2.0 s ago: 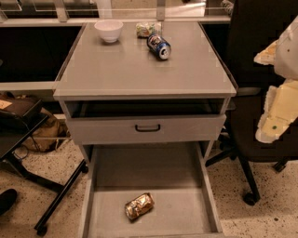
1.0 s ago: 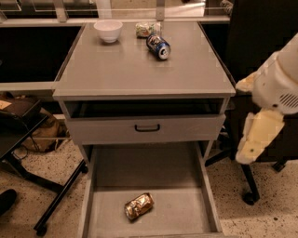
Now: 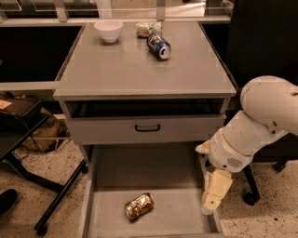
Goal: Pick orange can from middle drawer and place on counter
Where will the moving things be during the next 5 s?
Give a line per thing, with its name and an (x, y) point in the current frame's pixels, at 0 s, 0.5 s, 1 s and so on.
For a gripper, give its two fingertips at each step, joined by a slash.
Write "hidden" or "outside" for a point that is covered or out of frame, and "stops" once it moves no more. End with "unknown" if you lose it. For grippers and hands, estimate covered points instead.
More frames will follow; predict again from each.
robot gripper: (196, 149)/(206, 212) (189, 153)/(201, 213) (172, 161)/(185, 216) (159, 168)/(173, 220) (155, 171)/(169, 223) (151, 174)/(163, 225) (148, 174)/(158, 225) (140, 177)/(151, 225) (137, 178)/(149, 225) (133, 182)/(146, 227) (129, 185)/(142, 228)

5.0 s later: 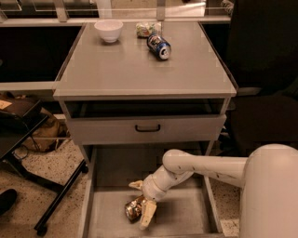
orange can: (139, 206) (139, 208) (139, 211) (139, 212) (138, 210) (133, 194) (131, 190) (128, 176) (121, 154) (117, 147) (114, 132)
robot gripper: (129, 185)/(142, 228) (131, 191)/(141, 229) (131, 199)/(137, 225) (129, 204)/(133, 219) (128, 201)/(132, 215) (122, 187)/(128, 199) (120, 182)/(126, 194) (116, 168)/(122, 180) (109, 146)/(115, 159) (104, 138)/(110, 151) (99, 124)/(105, 137)

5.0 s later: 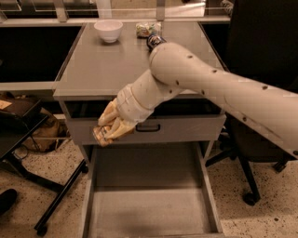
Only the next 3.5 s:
orange can: (114, 132) (113, 94) (121, 68) (128, 66) (129, 68) (127, 69) (127, 68) (124, 65)
robot gripper: (99, 124)/(105, 137) (96, 83)/(104, 101) (102, 58)/(112, 77) (112, 60)/(119, 75) (114, 64)/(120, 76) (113, 64)/(120, 75) (112, 64)/(119, 75) (116, 63)/(121, 84)

